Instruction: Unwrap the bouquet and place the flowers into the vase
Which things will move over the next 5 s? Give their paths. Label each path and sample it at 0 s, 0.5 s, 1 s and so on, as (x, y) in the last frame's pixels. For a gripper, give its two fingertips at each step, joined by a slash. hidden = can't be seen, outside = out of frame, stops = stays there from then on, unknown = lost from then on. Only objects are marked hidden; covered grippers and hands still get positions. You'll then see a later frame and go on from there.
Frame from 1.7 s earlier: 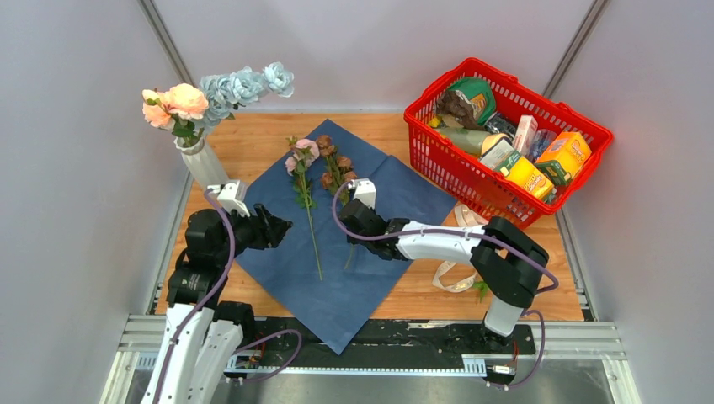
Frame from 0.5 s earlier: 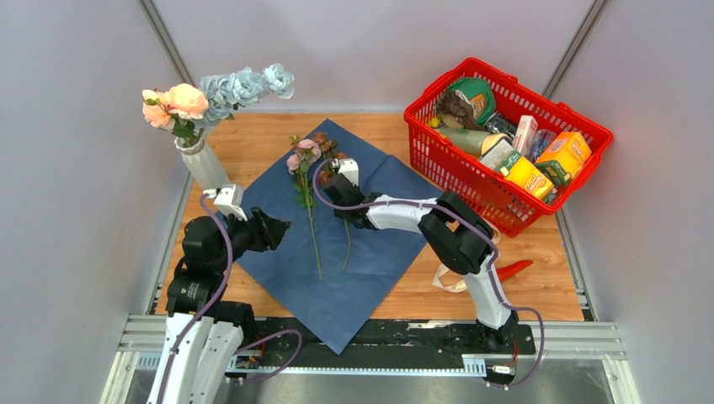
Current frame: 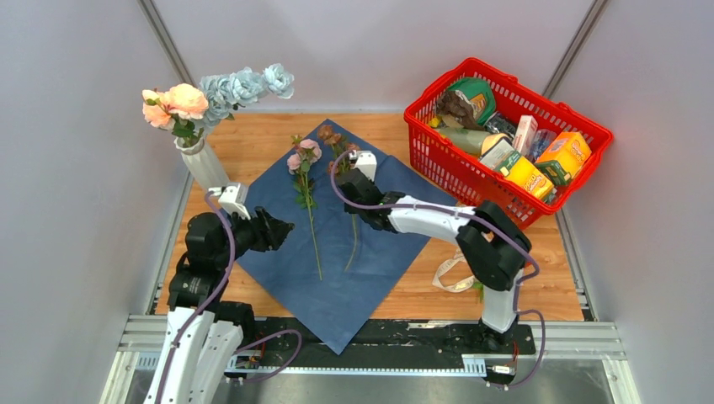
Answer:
brown rose stem: (344, 181) (344, 186) (329, 194) (319, 197) (309, 178) (261, 129) (250, 105) (234, 92) (214, 87) (213, 87) (219, 87)
robot's left gripper: (278, 222)/(293, 223) (294, 215)/(306, 217) (326, 218)/(334, 224) (334, 220)/(334, 220) (327, 210)/(327, 210) (277, 148)/(277, 148) (248, 118)/(248, 118) (213, 100)/(213, 100) (194, 93)/(194, 93) stops
robot's right gripper: (351, 197)/(351, 197) (358, 213)/(358, 213) (340, 225)/(340, 224) (331, 235)/(331, 235) (327, 240)/(347, 230) (355, 235)/(376, 224) (361, 233)/(384, 223) stops

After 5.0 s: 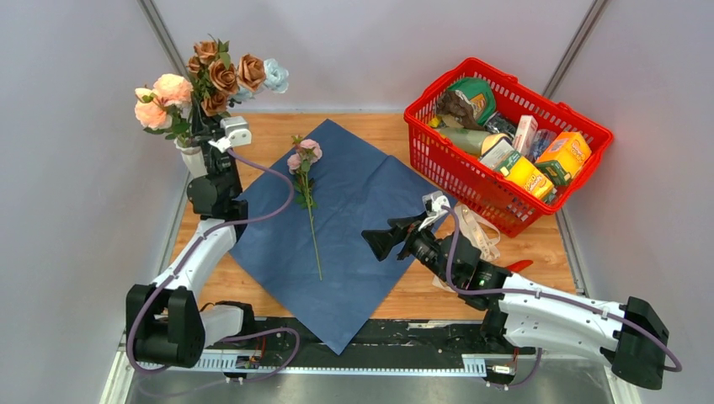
brown rose stem: (220, 87) (219, 95) (213, 99) (208, 102) (208, 104) (225, 118) (230, 124) stops
peach rose stem: (168, 112) (170, 112) (162, 107) (154, 102) (153, 98) (178, 105) (186, 107) stops
pale blue flower stem: (236, 93) (236, 90) (238, 82) (239, 76) (236, 69) stops
robot's left gripper: (196, 93)/(196, 93) (199, 106)/(199, 106) (202, 121)/(202, 121) (206, 129)/(206, 129) (207, 129)/(207, 129) (206, 148)/(222, 147) (209, 163)/(229, 161) (240, 194)/(256, 190) (254, 215)/(270, 212) stops
robot's right gripper: (363, 231)/(388, 220) (364, 230)/(389, 219) (371, 227)/(395, 215) (374, 229)/(398, 218) (379, 231)/(402, 219) (380, 233)/(403, 221) (375, 234)/(398, 225) (346, 233)/(371, 232) (309, 236)/(325, 234) (301, 225)/(315, 223) (304, 224)/(315, 222)

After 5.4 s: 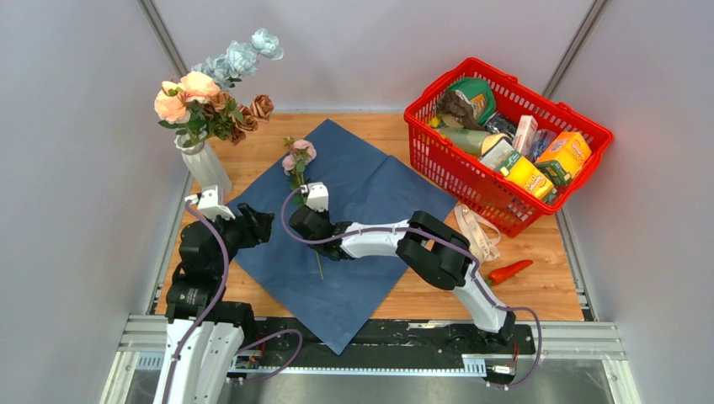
pink rose stem: (302, 189) (310, 191) (321, 193) (308, 196) (304, 198) (291, 189) (256, 170) (166, 124) (154, 94) (158, 92) (165, 100)
robot's left gripper: (253, 216)/(273, 213) (272, 220)/(290, 219) (299, 212)/(310, 211) (312, 211)/(318, 212) (315, 216)/(315, 216) (302, 217)/(302, 217) (272, 202)/(272, 202) (191, 148)/(191, 148) (171, 115)/(171, 115) (164, 93)/(164, 93) (166, 102)/(166, 102)
robot's right gripper: (311, 222)/(311, 222) (318, 215)/(318, 215) (336, 234)/(336, 234) (326, 248)/(327, 247) (320, 256)/(321, 256) (313, 260)/(338, 249) (319, 258)/(345, 249) (327, 251)/(353, 243) (331, 249)/(358, 240) (339, 249)/(366, 238) (341, 247)/(369, 236)

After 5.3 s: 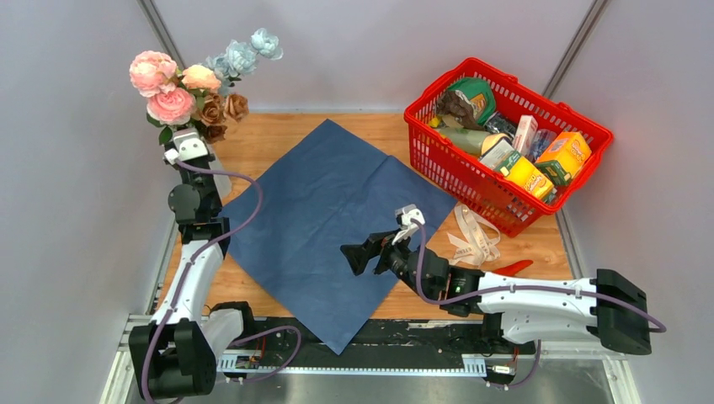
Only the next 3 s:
brown rose stem: (216, 122) (218, 133) stops
pink rose stem: (168, 104) (174, 112) (181, 110) stops
robot's left gripper: (180, 120)/(180, 120) (185, 126)/(185, 126) (177, 144)/(200, 138) (192, 180)/(213, 172) (264, 216)/(277, 211) (291, 225)/(302, 229) (294, 223)/(305, 232)
robot's right gripper: (342, 246)/(370, 235) (350, 244)/(376, 233) (358, 243)/(383, 232) (366, 247)/(392, 238) (379, 245)/(407, 236) (392, 239)/(418, 232) (395, 235)/(422, 230)

